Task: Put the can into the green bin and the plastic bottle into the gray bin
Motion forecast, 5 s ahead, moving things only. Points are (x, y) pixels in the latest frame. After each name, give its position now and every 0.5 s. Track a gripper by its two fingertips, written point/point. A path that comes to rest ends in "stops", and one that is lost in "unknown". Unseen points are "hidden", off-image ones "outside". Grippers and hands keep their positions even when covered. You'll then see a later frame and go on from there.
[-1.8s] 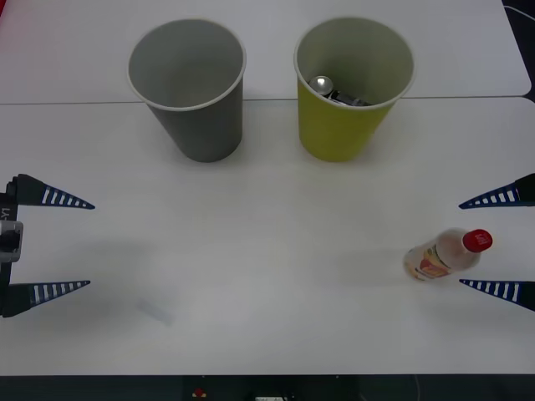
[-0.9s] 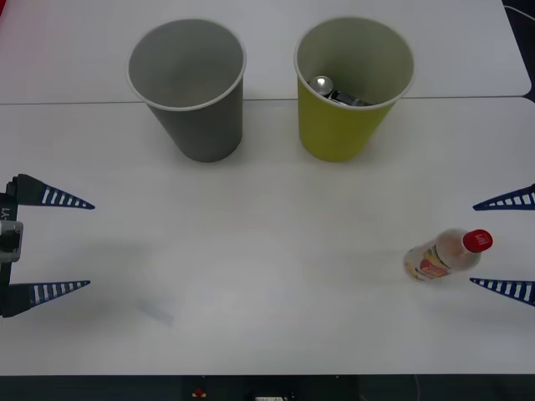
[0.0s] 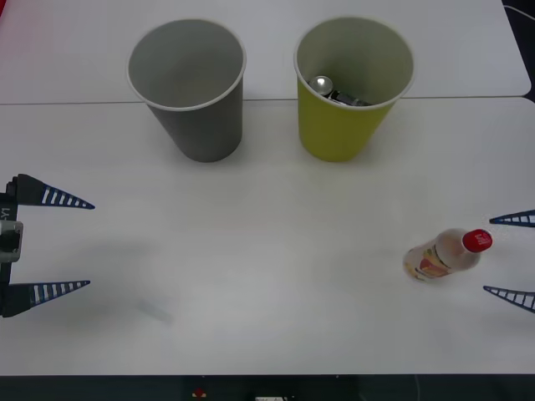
plastic bottle with red cap: (444, 255) (444, 255) (443, 257) (442, 259) (442, 261) (443, 259) (446, 252) (448, 239) (430, 216) (406, 186) (363, 139)
robot's right gripper: (490, 285)/(495, 224) (468, 289)/(476, 232) (439, 289)/(451, 235) (418, 285)/(434, 234) (422, 266)/(427, 251) (422, 264)/(425, 252) (425, 260)/(428, 248) (427, 246)/(431, 234) (406, 227)/(410, 215) (383, 199)/(388, 188) (339, 152)/(345, 142)

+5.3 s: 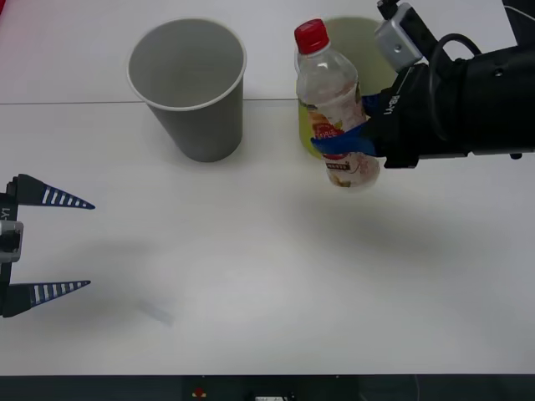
plastic bottle with red cap: (336, 111) (284, 58) (227, 18) (188, 8) (183, 21) (192, 98) (215, 92) (210, 87) (216, 92) (215, 91) (215, 86)
robot's right gripper: (314, 127)/(322, 115) (263, 70)/(271, 60) (207, 24)/(216, 16) (172, 11)/(182, 3) (166, 12)/(178, 3) (149, 23)/outside (178, 23)/outside (243, 52)/(275, 4) (322, 122)/(343, 59) (398, 175)/(409, 105) (456, 214)/(457, 146)

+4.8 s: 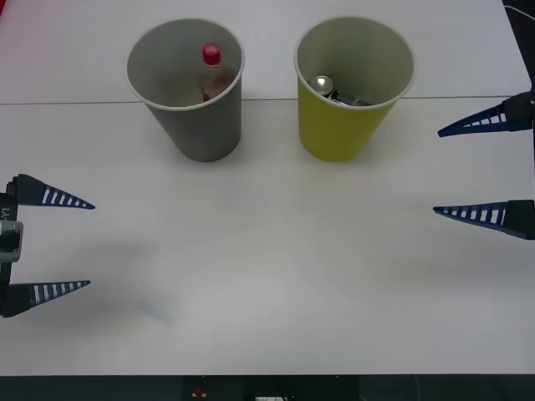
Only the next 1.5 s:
robot's right gripper: (436, 201)/(440, 132) (480, 231)/(479, 163) (500, 252)/(498, 185) (505, 254)/(504, 188)

